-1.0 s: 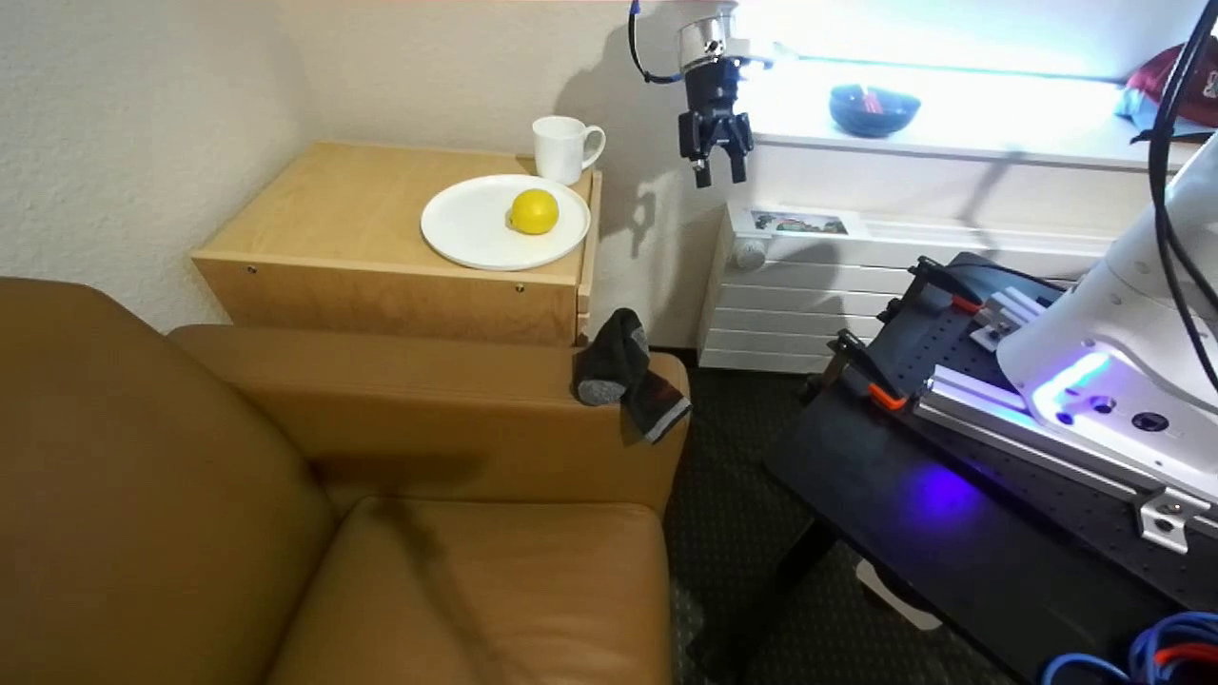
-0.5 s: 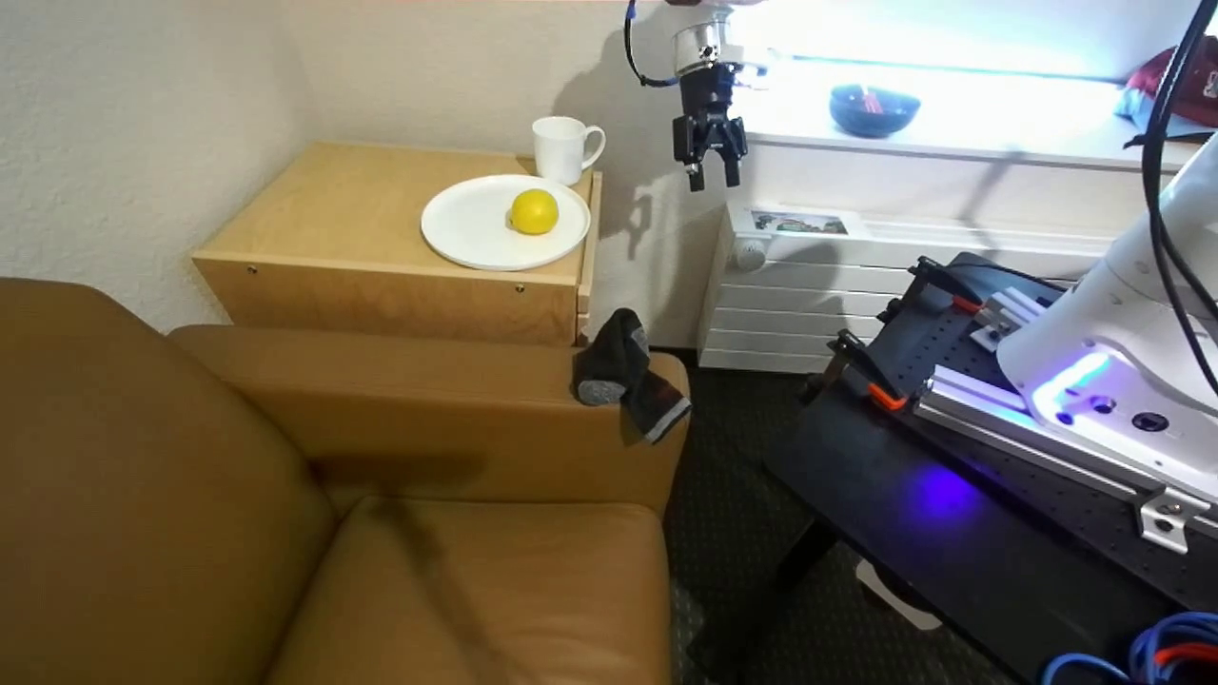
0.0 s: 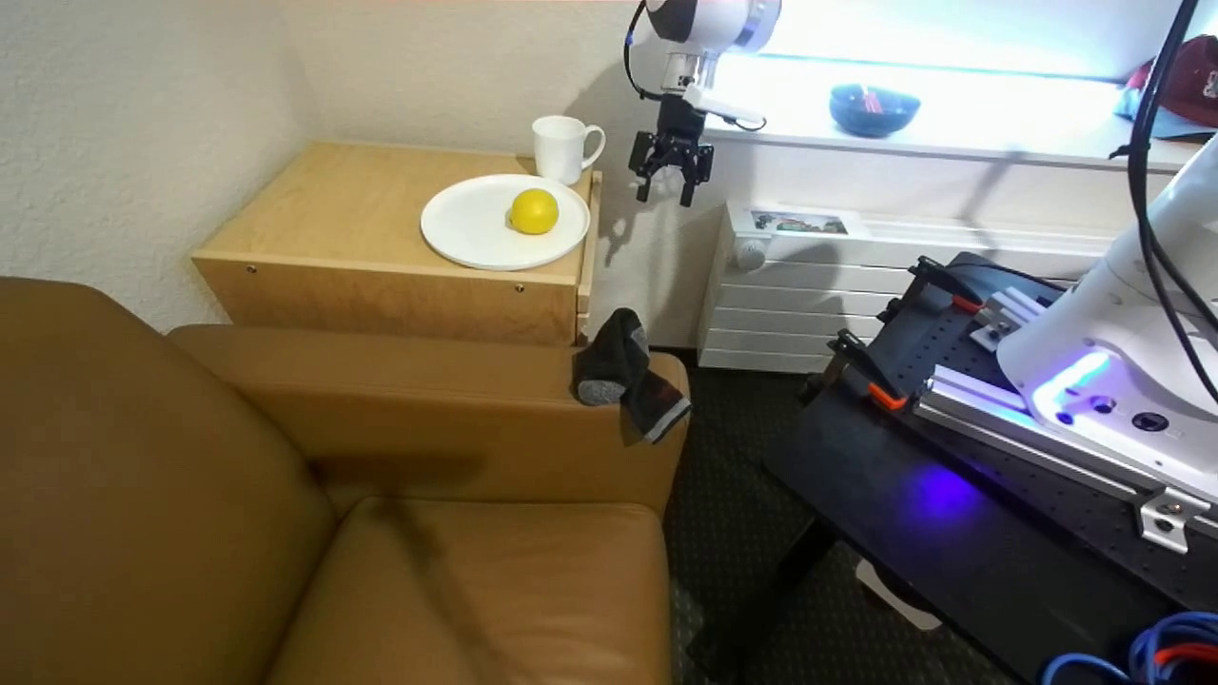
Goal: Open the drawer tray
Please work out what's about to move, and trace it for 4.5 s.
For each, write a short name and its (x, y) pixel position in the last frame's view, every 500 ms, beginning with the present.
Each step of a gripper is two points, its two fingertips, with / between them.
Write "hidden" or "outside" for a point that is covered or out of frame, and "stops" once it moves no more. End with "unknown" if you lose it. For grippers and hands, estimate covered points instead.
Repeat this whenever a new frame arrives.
wooden drawer tray: (531, 238) (531, 238) (531, 238) (531, 238) (531, 238) (531, 238) (531, 238) (531, 238) (556, 239) (614, 244)
black two-finger gripper: (641, 200)/(685, 205) (624, 201)/(668, 213) (606, 203)/(651, 220) (591, 204)/(637, 226) (590, 204)/(636, 228) (590, 207)/(635, 232) (590, 209)/(634, 234) (590, 209)/(635, 233) (612, 210)/(659, 228) (663, 211)/(712, 219)

